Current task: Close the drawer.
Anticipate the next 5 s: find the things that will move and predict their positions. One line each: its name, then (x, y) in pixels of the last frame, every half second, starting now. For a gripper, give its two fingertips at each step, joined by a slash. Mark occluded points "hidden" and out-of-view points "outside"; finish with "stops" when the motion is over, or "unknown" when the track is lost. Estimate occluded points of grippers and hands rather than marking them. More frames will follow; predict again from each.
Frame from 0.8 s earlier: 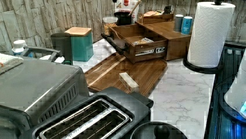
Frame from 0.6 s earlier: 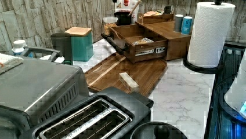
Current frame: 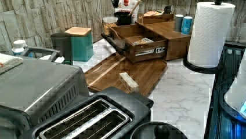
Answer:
wooden drawer with black handle: (136, 42) (136, 42) (136, 42) (136, 42) (136, 42) (136, 42) (136, 42) (139, 41) (148, 40) (157, 38) (162, 38)
black robot gripper: (115, 8)/(116, 8) (111, 21)/(113, 21) (105, 35)/(106, 35) (104, 43)/(106, 43) (105, 46)/(107, 46) (105, 50)/(107, 50) (107, 48)/(109, 48) (109, 43)/(111, 43) (119, 40)/(121, 40) (130, 39)/(132, 38) (136, 38)/(138, 38)

